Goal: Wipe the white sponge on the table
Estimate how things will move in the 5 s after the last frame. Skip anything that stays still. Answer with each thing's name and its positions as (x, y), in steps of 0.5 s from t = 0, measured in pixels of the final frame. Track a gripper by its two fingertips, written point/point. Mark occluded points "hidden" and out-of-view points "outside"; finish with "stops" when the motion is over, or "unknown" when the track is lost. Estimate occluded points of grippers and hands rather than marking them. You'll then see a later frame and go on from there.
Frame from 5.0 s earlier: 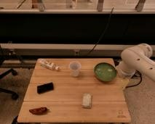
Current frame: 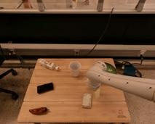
white sponge: (87, 101) (87, 101) (87, 101) (87, 101) (87, 101) (87, 101) (86, 100) (86, 99) (85, 98) (85, 97) (85, 96)
robot's right gripper: (95, 99)/(84, 86) (94, 99)/(83, 87) (94, 99)/(82, 88) (94, 99)/(82, 88) (93, 99)/(81, 88) (93, 100)/(80, 90) (91, 102)/(77, 92) (91, 103)/(78, 94) (87, 101)/(81, 98) (84, 98)/(83, 97) (83, 95)/(83, 94)

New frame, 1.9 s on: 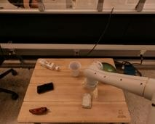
white sponge: (87, 101) (87, 101) (86, 100) (86, 99) (86, 98) (85, 97) (85, 96) (84, 95) (84, 94) (84, 92) (83, 91)
robot's right gripper: (93, 99)/(81, 88) (93, 99)/(80, 89) (91, 101)/(78, 92) (91, 103)/(77, 94) (88, 102)/(81, 98) (85, 99)/(84, 99) (84, 96)/(83, 95) (84, 92)/(83, 92) (83, 91)/(82, 91) (82, 90)/(81, 89) (81, 89)/(80, 89)

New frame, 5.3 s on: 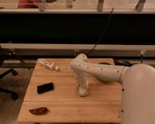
white sponge: (83, 90) (83, 90) (83, 89) (81, 92) (77, 97) (81, 101) (90, 102) (94, 98) (91, 95) (85, 93) (80, 92)
robot's right gripper: (81, 89)/(80, 89) (81, 89)/(80, 89) (81, 89)/(80, 88) (80, 90)/(79, 90) (74, 96)/(73, 97) (76, 101)/(75, 101) (87, 101)/(86, 101) (93, 97)/(92, 97) (92, 92)/(91, 92) (85, 89)/(84, 89) (75, 92)/(74, 92)

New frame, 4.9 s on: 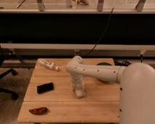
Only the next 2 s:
white sponge: (80, 92) (82, 95) (84, 98) (86, 99) (88, 97)
robot's right gripper: (77, 91)/(76, 91) (71, 95)/(71, 95) (77, 98)/(76, 98) (86, 99)/(85, 99) (89, 96)/(88, 96)

